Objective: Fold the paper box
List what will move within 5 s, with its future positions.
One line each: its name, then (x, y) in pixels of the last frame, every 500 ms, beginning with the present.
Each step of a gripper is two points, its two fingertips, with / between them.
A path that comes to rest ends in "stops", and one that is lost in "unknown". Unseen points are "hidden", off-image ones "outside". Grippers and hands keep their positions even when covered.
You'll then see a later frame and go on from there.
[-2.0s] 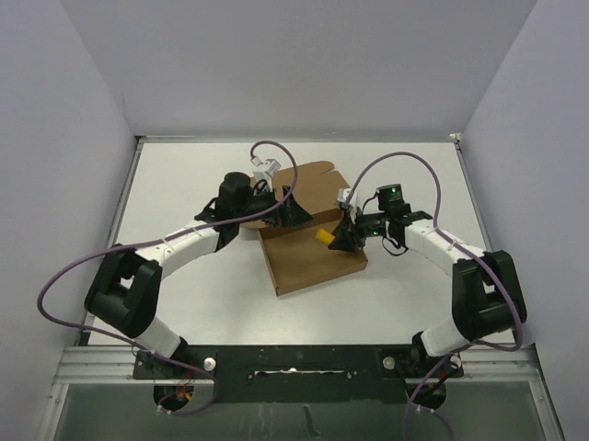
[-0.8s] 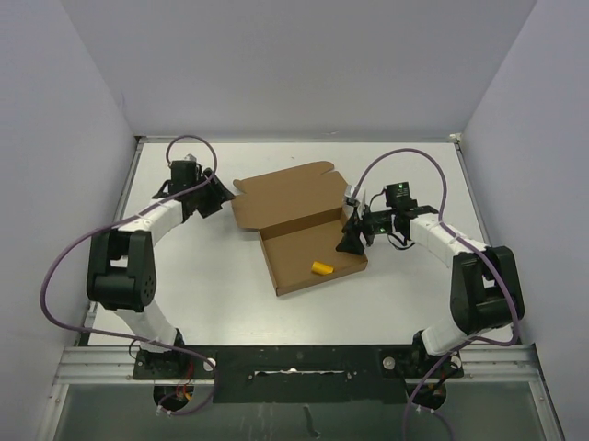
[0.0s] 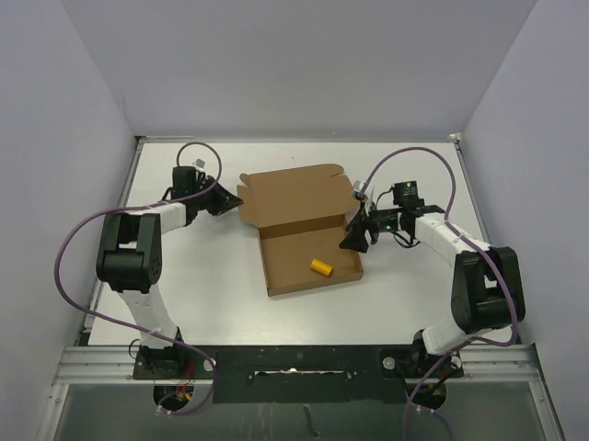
brown cardboard box: (302, 228) (308, 221) (314, 220) (317, 222) (318, 226) (319, 229) (319, 230) (320, 230) (324, 234) stops
small yellow cylinder: (321, 267) (324, 269) (336, 264) (347, 260) (352, 259) (353, 259) (344, 261) (337, 262) (333, 266) stops
robot's left gripper: (240, 202)/(241, 201) (248, 191)/(248, 191) (257, 186)/(258, 187) (260, 188)/(261, 188) (248, 181)/(252, 182) (238, 179)/(240, 180) (248, 194)/(250, 198) (244, 192)/(246, 193) (263, 199)/(266, 208) (270, 203)/(272, 215) (273, 204)/(275, 212)
robot's right gripper: (340, 245)/(346, 229) (368, 216)/(384, 210) (369, 212)/(384, 213) (372, 202)/(375, 202) (372, 197)/(373, 197) stops

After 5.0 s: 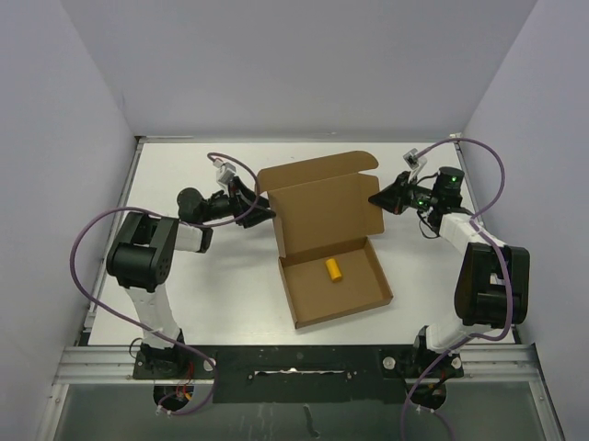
brown cardboard box: (328, 236) (330, 234) (329, 233) (326, 238) (328, 236) (327, 237) (314, 238) (308, 240) (301, 245) (293, 246) (290, 243)
small yellow cylinder: (333, 269) (336, 267) (336, 266) (332, 271) (322, 273) (311, 276) (279, 269) (263, 266) (265, 268) (257, 265) (251, 261)
robot's left gripper: (273, 204)/(275, 212) (279, 208)/(280, 212) (280, 206)/(280, 207) (277, 199)/(281, 209) (270, 196)/(281, 204) (272, 205)/(275, 206) (265, 199)/(266, 200) (259, 196)/(261, 197) (259, 195)/(260, 196) (256, 194)/(257, 195) (250, 191)/(251, 192)
robot's right gripper: (369, 199)/(370, 198) (369, 196)/(370, 195) (369, 195)/(370, 194) (370, 200)/(372, 200) (375, 201)/(376, 200) (375, 201)/(376, 200) (369, 206)/(376, 196) (396, 193)/(397, 192) (361, 222)/(363, 215) (356, 235)/(359, 215) (343, 245)/(346, 223)

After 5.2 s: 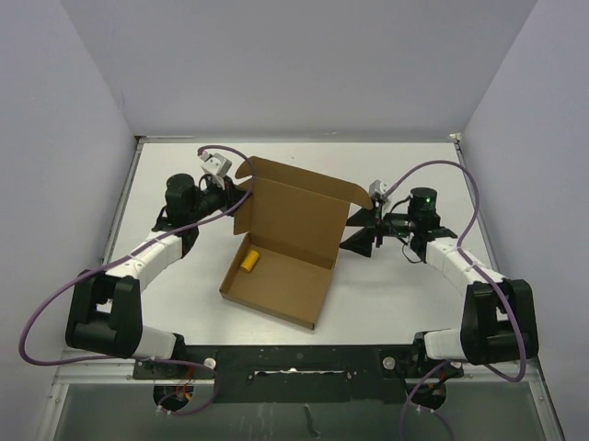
brown cardboard box: (289, 241) (287, 244) (280, 246) (279, 246) (285, 242) (293, 242) (302, 238) (304, 235) stops
small yellow cylinder: (249, 260) (255, 265) (245, 258) (241, 253) (247, 258) (271, 272) (311, 279) (330, 278) (341, 276) stops
robot's right gripper: (339, 244)/(344, 223) (333, 251)/(332, 228) (331, 260)/(325, 235) (323, 254)/(321, 234) (328, 235)/(328, 233) (332, 237)/(336, 224) (363, 223)/(375, 198) (354, 216)/(369, 202) (348, 211)/(374, 197) (349, 212)/(372, 195) (355, 200)/(358, 198)

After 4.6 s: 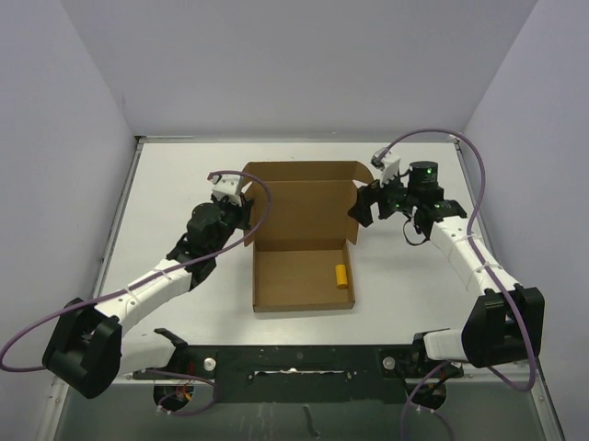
brown cardboard box: (304, 233) (305, 232) (311, 230) (312, 212) (320, 188) (321, 183) (323, 190) (324, 196) (324, 203) (325, 213) (325, 218)
small yellow cylinder: (341, 276) (340, 273) (345, 266) (346, 250) (346, 224) (342, 215) (341, 224) (342, 227) stops
robot's left gripper: (251, 198)/(253, 198) (250, 197)/(253, 197) (236, 195)/(251, 196) (251, 196)/(252, 197) (265, 161)/(267, 161) (274, 154)/(276, 154) (278, 165)/(280, 165) (280, 171)/(281, 171) (280, 181)/(281, 181) (280, 191)/(282, 191) (280, 202)/(282, 202)
robot's right gripper: (349, 212)/(372, 196) (357, 198)/(359, 197) (362, 191)/(364, 190) (363, 190)/(365, 189) (366, 156)/(369, 155) (366, 155)/(368, 155) (370, 165)/(373, 165) (371, 171)/(374, 170) (370, 180)/(373, 180) (370, 195)/(374, 195) (368, 205)/(374, 203)

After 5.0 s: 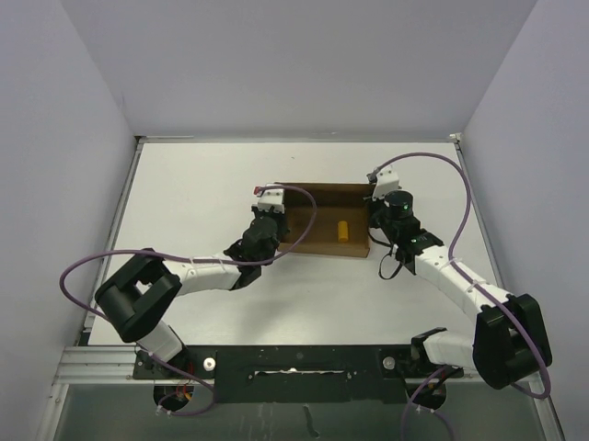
robot's left gripper: (280, 202)/(282, 202) (277, 210)/(285, 211) (259, 215)/(286, 224) (234, 184)/(264, 197) (258, 182)/(269, 186) (272, 162)/(279, 163) (286, 199)/(293, 201) (283, 222)/(290, 224) (282, 237)/(289, 238) (281, 232)/(288, 234) (265, 213)/(287, 225)
robot's right gripper: (368, 205)/(374, 204) (367, 216)/(375, 212) (366, 224)/(384, 215) (373, 254)/(392, 229) (374, 215)/(378, 203) (368, 180)/(370, 178) (360, 213)/(361, 211) (358, 237)/(360, 235) (358, 241)/(359, 239) (363, 228)/(366, 225) (363, 236)/(367, 234)

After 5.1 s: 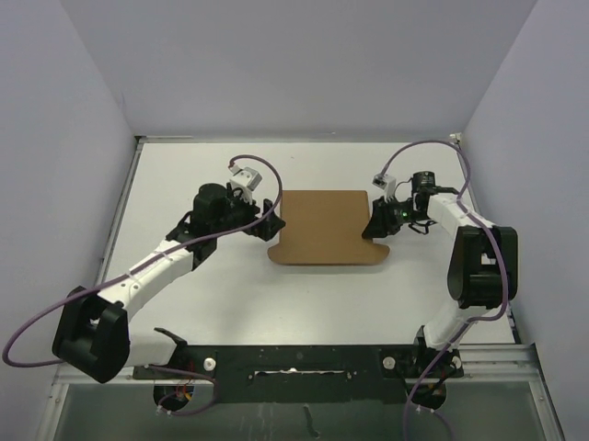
brown cardboard box: (327, 229) (327, 229) (327, 229) (331, 230) (332, 230) (334, 230) (329, 228) (322, 225) (313, 221) (305, 220) (305, 220)
robot's left gripper: (260, 209)/(284, 222) (262, 212)/(286, 219) (259, 222)/(281, 218) (269, 226)/(288, 218) (273, 235)/(290, 223) (283, 239)/(295, 227) (290, 237)/(297, 228) (281, 242)/(287, 231) (271, 234)/(278, 218) stops
robot's right gripper: (363, 236)/(367, 233) (372, 226)/(383, 222) (367, 234)/(372, 236) (374, 232)/(375, 235) (376, 232)/(378, 235) (376, 232)/(377, 235) (376, 232)/(378, 235) (391, 213)/(402, 205) (343, 252)/(342, 214) (326, 254)/(325, 219) (320, 242)/(320, 217)

